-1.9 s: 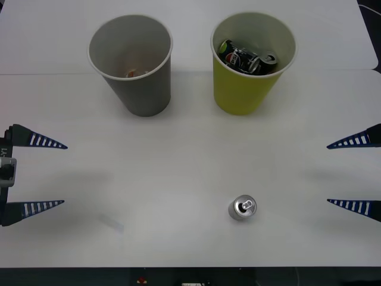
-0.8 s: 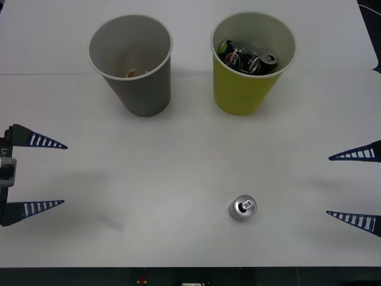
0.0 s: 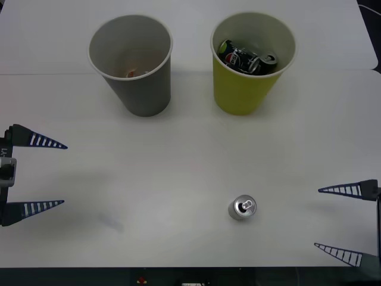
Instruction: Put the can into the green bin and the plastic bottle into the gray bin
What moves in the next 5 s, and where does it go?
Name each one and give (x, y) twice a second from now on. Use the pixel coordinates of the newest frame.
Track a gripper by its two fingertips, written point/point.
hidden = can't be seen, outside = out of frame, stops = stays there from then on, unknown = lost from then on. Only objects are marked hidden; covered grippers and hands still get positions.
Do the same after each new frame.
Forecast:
black Pepsi can with silver top: (242, 208) (242, 208) (242, 208) (242, 208) (242, 208) (242, 208) (242, 208) (242, 209) (250, 200) (265, 186) (286, 169)
robot's right gripper: (319, 242)/(322, 192) (305, 251)/(315, 205) (284, 247)/(297, 207) (259, 242)/(274, 206) (240, 240)/(255, 205) (230, 231)/(245, 196) (223, 224)/(238, 191) (230, 210)/(233, 204) (237, 200)/(238, 197) (251, 188)/(252, 185) (273, 173)/(274, 171)

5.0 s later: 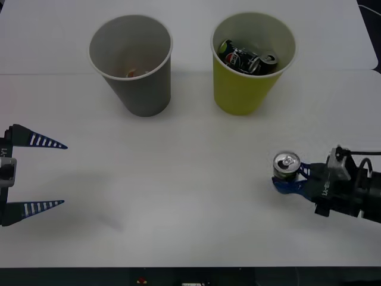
black Pepsi can with silver top: (286, 169) (318, 144) (331, 113) (314, 72) (298, 31) (276, 23) (263, 30) (248, 53) (244, 58) stops
robot's right gripper: (273, 173)/(274, 171) (297, 149)/(298, 147) (324, 113)/(325, 111) (302, 62)/(304, 62) (285, 36)/(287, 35) (265, 24)/(267, 23) (254, 26)/(264, 20) (246, 31)/(275, 11) (266, 36)/(292, 13) (297, 74)/(314, 41) (319, 123)/(327, 81)

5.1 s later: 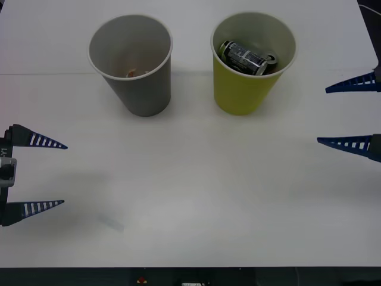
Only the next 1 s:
robot's right gripper: (321, 135)/(329, 91) (332, 177)/(334, 127) (333, 200)/(334, 149)

